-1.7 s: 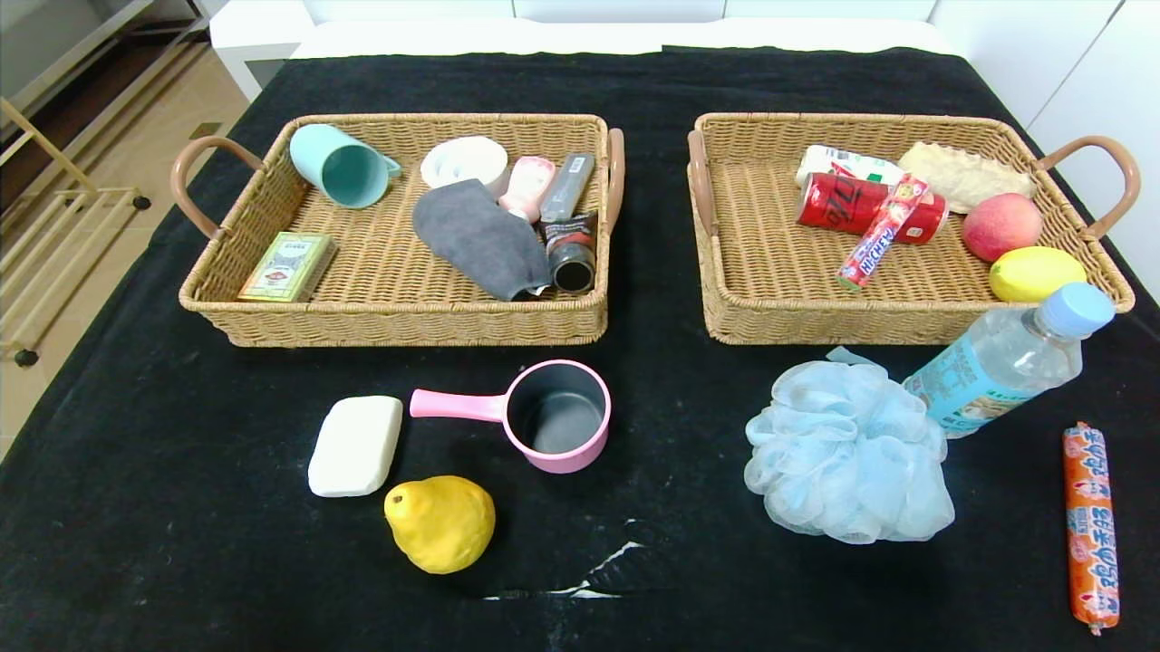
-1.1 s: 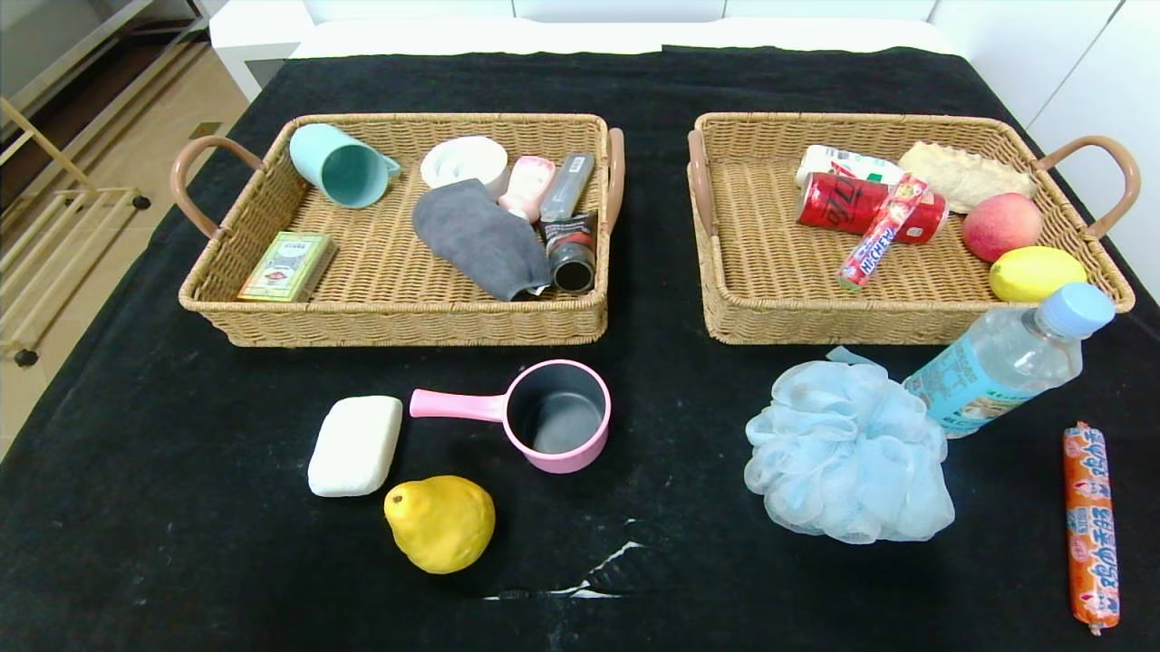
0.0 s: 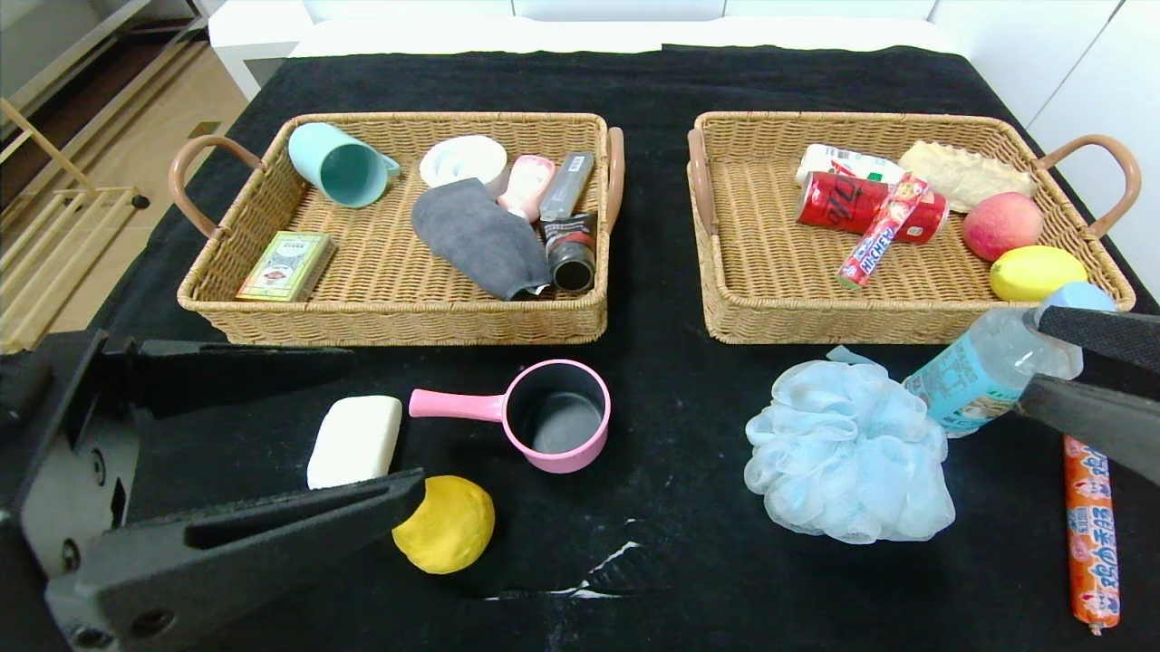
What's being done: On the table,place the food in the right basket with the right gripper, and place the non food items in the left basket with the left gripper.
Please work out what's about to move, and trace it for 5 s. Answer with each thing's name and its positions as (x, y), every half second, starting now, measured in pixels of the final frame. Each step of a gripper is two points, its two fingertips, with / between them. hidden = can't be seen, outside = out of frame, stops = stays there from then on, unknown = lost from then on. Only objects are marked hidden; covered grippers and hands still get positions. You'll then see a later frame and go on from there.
robot's left gripper: (366, 363)/(434, 490) (328, 376)/(393, 509) (317, 391)/(382, 527) (341, 418)/(405, 563) (356, 431)/(422, 580) (354, 429)/(418, 584) (355, 434)/(419, 595) stops
robot's right gripper: (1040, 411)/(1046, 337) (1046, 429)/(1049, 349) (1106, 532)/(1109, 437) outside (1040, 463)/(1146, 440) (973, 412)/(1088, 405) (957, 384)/(1073, 383) (957, 362)/(1073, 368) (944, 359)/(1058, 366) (969, 366)/(1032, 369) (956, 371)/(1017, 373)

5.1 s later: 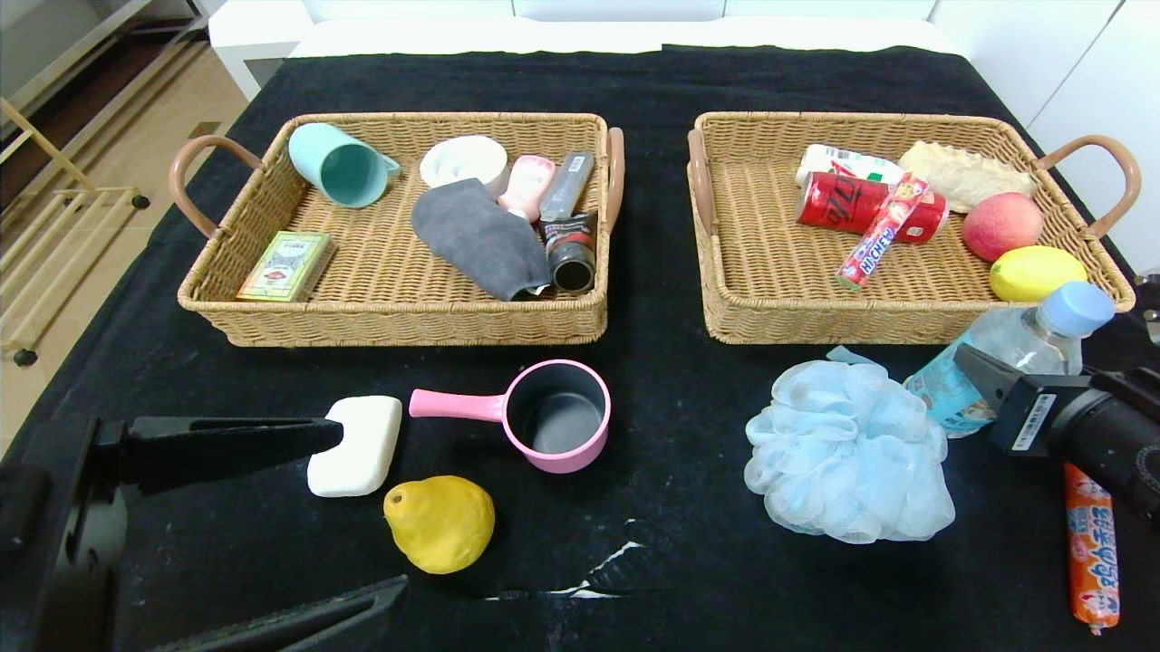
clear water bottle with blue cap: (1004, 364) (1020, 333) (1024, 266) (951, 165) (868, 119) (833, 137) (797, 154) (782, 171) stops
robot's right gripper: (955, 371)/(1016, 374) (963, 360)/(1021, 360) (1004, 273)/(1066, 275) (924, 160)/(985, 165) (812, 124)/(867, 128) (767, 132)/(818, 135) (758, 155)/(806, 157) (747, 157)/(816, 160) (749, 168)/(833, 169) (802, 209)/(905, 204) (941, 303)/(1067, 294)

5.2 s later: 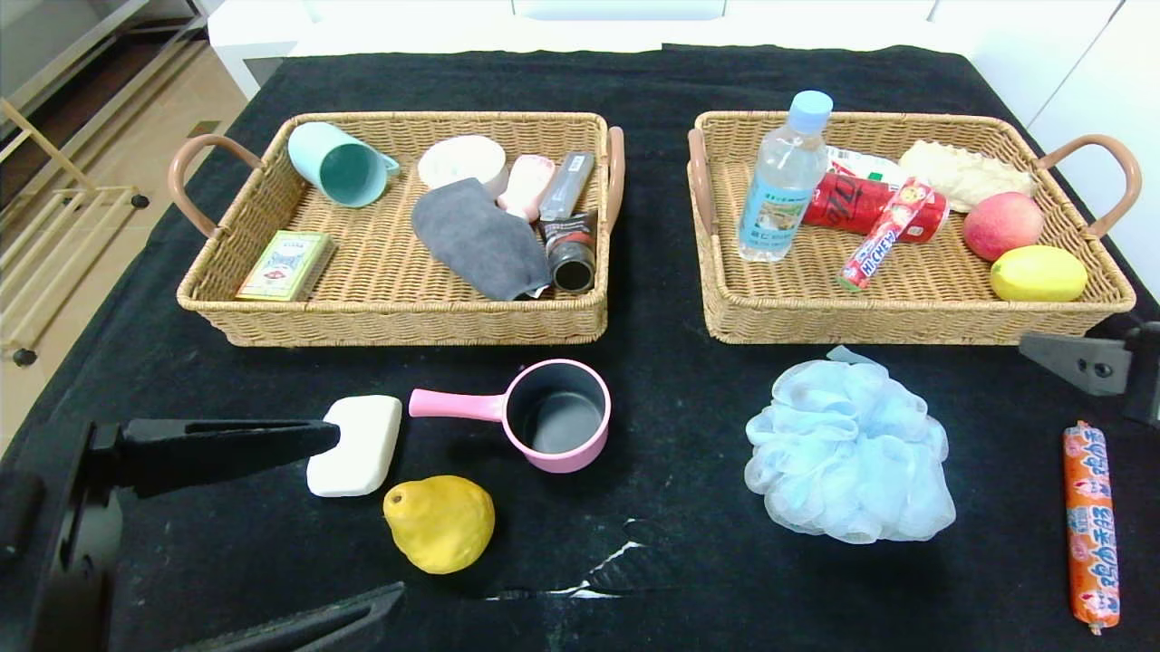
orange wrapped sausage: (1091, 527) (1091, 527) (1091, 527) (1091, 527) (1091, 527) (1091, 527) (1093, 527) (1093, 527) (1115, 498) (1142, 462) (1125, 348)
robot's right gripper: (1018, 351)/(1152, 348) (1119, 436)/outside (1114, 497)/outside (1071, 510)/outside (1040, 509)/(1155, 560) (1046, 509)/(1134, 549) (1072, 525)/(1099, 537) (1071, 528)/(1097, 540) (1074, 526)/(1100, 537) (1121, 471)/(1149, 481) (1115, 365)/(1142, 372)

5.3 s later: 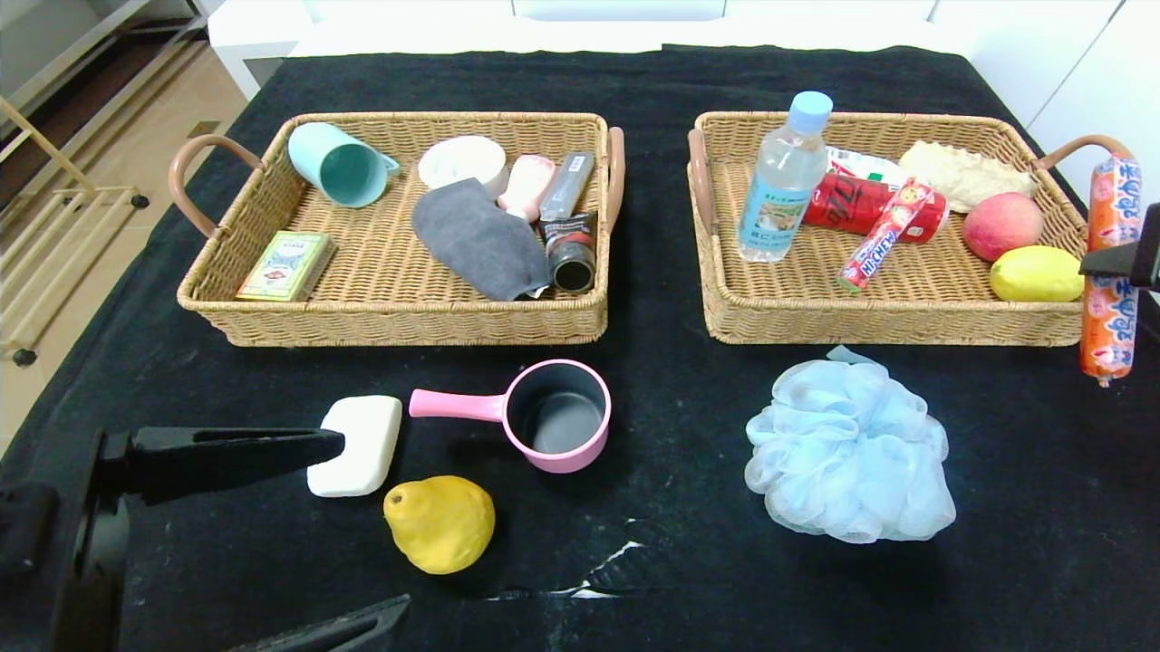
orange wrapped sausage: (1111, 268) (1059, 215) (1014, 176) (976, 201) (946, 243) stops
robot's left gripper: (356, 447)/(421, 614) (357, 448)/(421, 615) (360, 452)/(423, 623) (359, 452)/(422, 625) (359, 451)/(421, 625) (358, 450)/(422, 623) (351, 443)/(415, 613) (355, 448)/(421, 615) (336, 437)/(410, 595) (330, 416)/(418, 545) (302, 391)/(400, 482)
robot's right gripper: (1090, 283)/(1116, 289) (1041, 206)/(1065, 211) (995, 181)/(1018, 185) (971, 190)/(1003, 195) (956, 190)/(1029, 200) (935, 205)/(1024, 215) (926, 276)/(994, 257) (952, 457)/(966, 343) (1012, 545)/(994, 379) (1107, 563)/(1076, 392) (1131, 523)/(1110, 371)

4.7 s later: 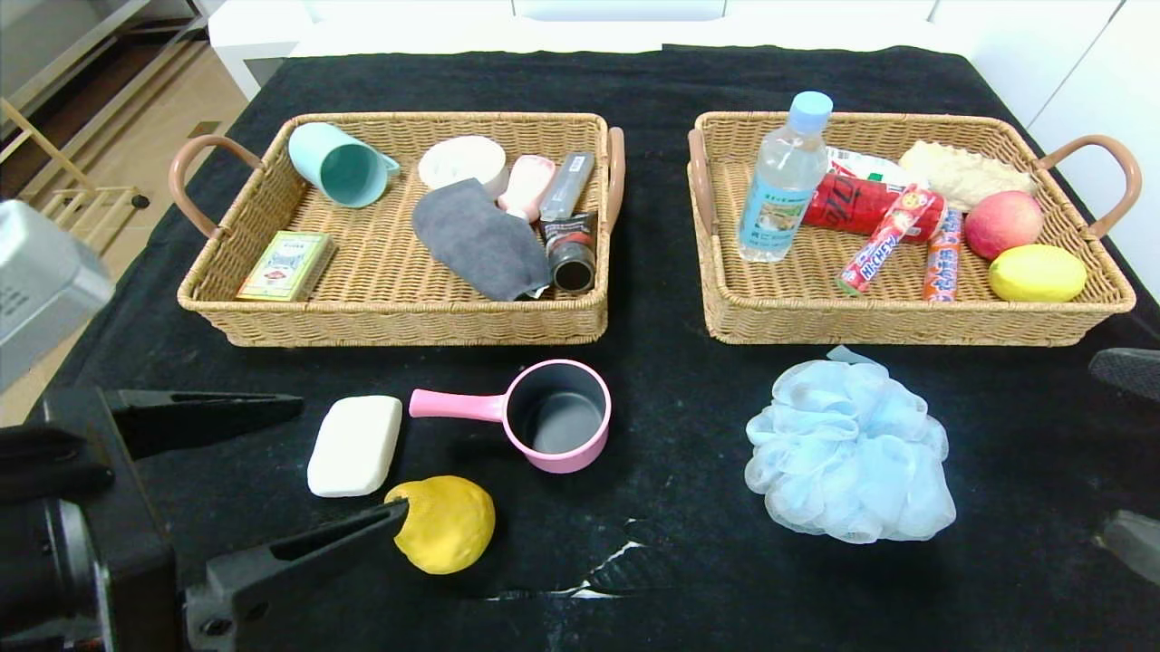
robot's left gripper: (317, 406)/(415, 510) (279, 389)/(383, 463) (224, 397)/(352, 420) (225, 441)/(348, 454) (262, 440)/(375, 448) (290, 429)/(396, 435) (299, 438)/(402, 443) (303, 443)/(405, 448) (328, 448)/(386, 451) stops
robot's right gripper: (1127, 548)/(1098, 383) (1132, 512)/(1115, 365) (1139, 496)/(1127, 357) (1140, 488)/(1130, 352) (1145, 484)/(1135, 349) (1148, 482)/(1138, 348) (1151, 481)/(1141, 347) outside/(1148, 343) stops

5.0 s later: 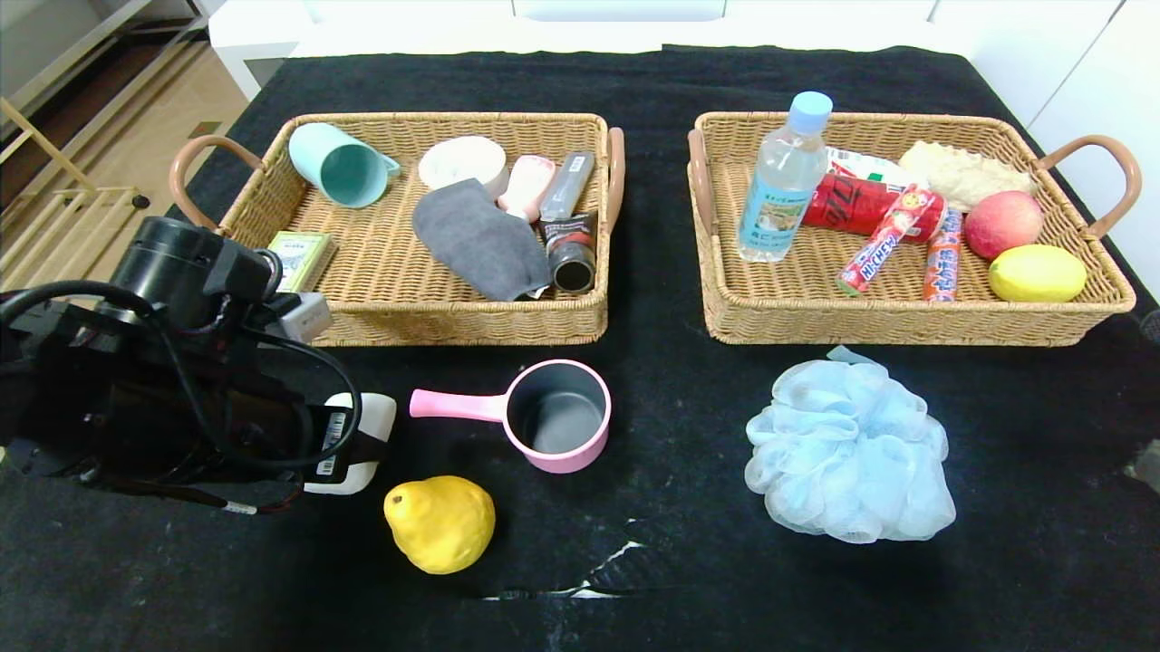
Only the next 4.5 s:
white soap bar: (348, 444) (312, 408) (299, 323) (311, 236) (354, 200) (378, 225) (402, 255) (402, 255) (402, 255) hidden
robot's left gripper: (324, 446)/(383, 449) (290, 415)/(353, 417) (262, 322)/(329, 320) (285, 250)/(350, 246) (328, 204)/(385, 198) (338, 211)/(406, 204) (341, 221)/(425, 215) (373, 239)/(468, 244) (442, 292)/(545, 322) (506, 340)/(614, 391)
robot's right gripper: (1158, 475)/(1149, 343) (1158, 475)/(1150, 343) outside/(1157, 342) outside outside outside outside outside outside outside

